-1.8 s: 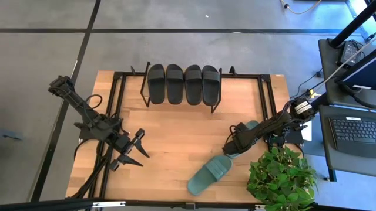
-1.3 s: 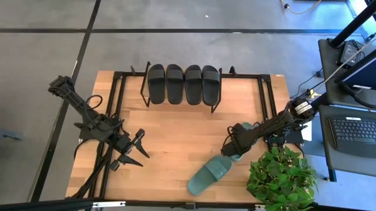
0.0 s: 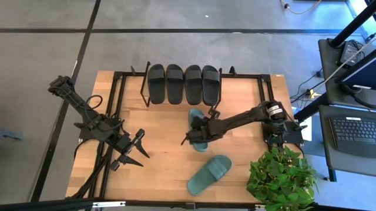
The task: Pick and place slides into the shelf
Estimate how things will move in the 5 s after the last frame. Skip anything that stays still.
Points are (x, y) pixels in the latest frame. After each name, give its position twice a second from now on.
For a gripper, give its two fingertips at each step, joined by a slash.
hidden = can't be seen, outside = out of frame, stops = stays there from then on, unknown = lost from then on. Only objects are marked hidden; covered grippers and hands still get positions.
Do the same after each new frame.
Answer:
teal slide sandal: (198, 130) (198, 125) (198, 123) (198, 123) (197, 122) (197, 122) (197, 122) (197, 122) (197, 122) (198, 121) (198, 118)
robot's right gripper: (203, 121)/(203, 120) (202, 115)/(203, 114) (201, 118)/(204, 113) (199, 121)/(205, 113) (195, 122)/(202, 114) (187, 134)/(193, 124) (189, 140)/(192, 129) (188, 152)/(190, 141) (188, 162)/(189, 150) (192, 156)/(193, 145) (192, 152)/(193, 141)

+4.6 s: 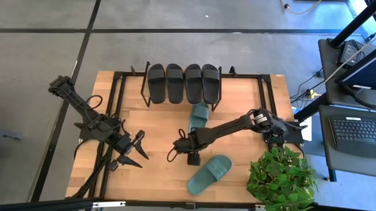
teal slide sandal: (198, 121) (199, 117) (200, 110) (201, 107) (201, 102) (201, 97) stops
robot's right gripper: (192, 154)/(193, 143) (192, 149)/(194, 138) (197, 139)/(200, 129) (197, 136)/(199, 126) (197, 131)/(199, 121) (197, 126)/(199, 117) (194, 127)/(197, 117) (196, 151)/(202, 141) (206, 174)/(213, 164) (209, 177)/(216, 167) (214, 161)/(220, 150)

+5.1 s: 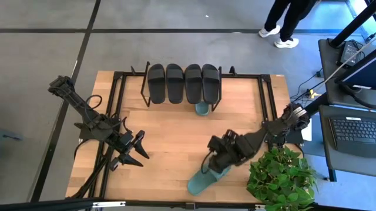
teal slide sandal: (210, 175) (210, 175) (210, 175) (210, 175) (210, 175) (209, 175) (209, 175) (208, 176) (206, 176) (198, 175) (191, 167)
robot's left gripper: (149, 159)/(143, 166) (149, 159)/(143, 166) (149, 159)/(143, 166) (149, 159)/(143, 165) (149, 159)/(144, 165) (149, 159)/(144, 165) (150, 157)/(145, 164) (152, 153)/(148, 160) (152, 152)/(148, 159) (153, 151)/(149, 158) (162, 155)/(159, 163)
robot's right gripper: (213, 157)/(219, 146) (214, 154)/(218, 146) (220, 166)/(222, 161) (220, 167)/(223, 162) (217, 169)/(219, 165) (216, 170)/(218, 166) (216, 170)/(218, 166) (217, 169)/(218, 167) (216, 169)/(216, 169) (208, 168)/(208, 168) (203, 164)/(203, 164)

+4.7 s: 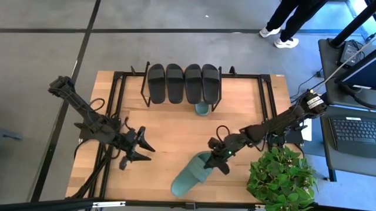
teal slide sandal: (193, 173) (190, 162) (187, 152) (187, 148) (187, 145) (185, 141) (184, 140) (184, 141) (184, 143) (184, 144) (180, 144)
robot's left gripper: (155, 152)/(151, 159) (160, 152)/(159, 158) (165, 158)/(163, 162) (165, 163)/(163, 168) (164, 167)/(162, 173) (167, 163)/(163, 172) (169, 159)/(166, 167) (170, 156)/(167, 162) (169, 159)/(168, 162) stops
robot's right gripper: (204, 168)/(204, 168) (201, 158)/(201, 158) (197, 141)/(197, 141) (197, 132)/(197, 132) (197, 133)/(197, 133) (196, 131)/(196, 131) (196, 131)/(196, 131) (196, 132)/(196, 132) (196, 133)/(196, 133) (197, 133)/(196, 133) (203, 129)/(197, 126)

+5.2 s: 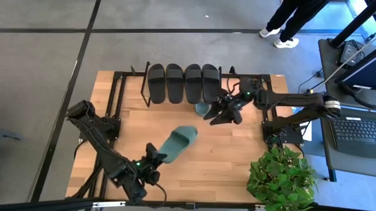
teal slide sandal: (177, 144) (174, 124) (172, 123) (177, 120) (179, 116) (182, 111) (183, 109) (183, 105) (183, 101) stops
robot's left gripper: (167, 155)/(166, 157) (169, 138)/(168, 140) (169, 135)/(169, 137) (176, 133)/(176, 135) (182, 124)/(182, 126) (184, 121)/(185, 124) (185, 121)/(185, 124) (184, 117)/(186, 125) (183, 112)/(185, 120) (183, 111)/(185, 119) (185, 115)/(187, 123)
robot's right gripper: (210, 124)/(204, 120) (219, 124)/(216, 117) (217, 127)/(215, 119) (218, 129)/(216, 120) (219, 131)/(217, 122) (219, 131)/(217, 123) (220, 133)/(218, 124) (221, 137)/(219, 128) (221, 137)/(219, 128) (222, 139)/(220, 130) (223, 141)/(220, 132)

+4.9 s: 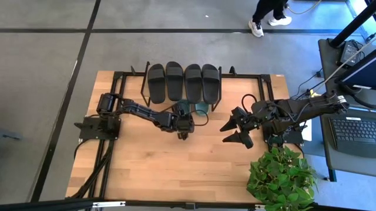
robot's left gripper: (185, 115)/(187, 122) (188, 132)/(188, 141) (185, 132)/(184, 140) (183, 122)/(184, 130) (184, 124)/(184, 132) (183, 119)/(184, 127) (183, 117)/(184, 125) (187, 120)/(186, 129) (165, 117)/(162, 126) (152, 117)/(149, 126) (147, 117)/(145, 125)
robot's right gripper: (223, 141)/(220, 132) (223, 141)/(220, 132) (223, 141)/(220, 132) (223, 141)/(220, 132) (223, 141)/(220, 132) (223, 141)/(220, 132) (223, 141)/(220, 132) (226, 139)/(221, 127) (235, 132)/(230, 120) (246, 130)/(240, 119) (253, 128)/(247, 117)

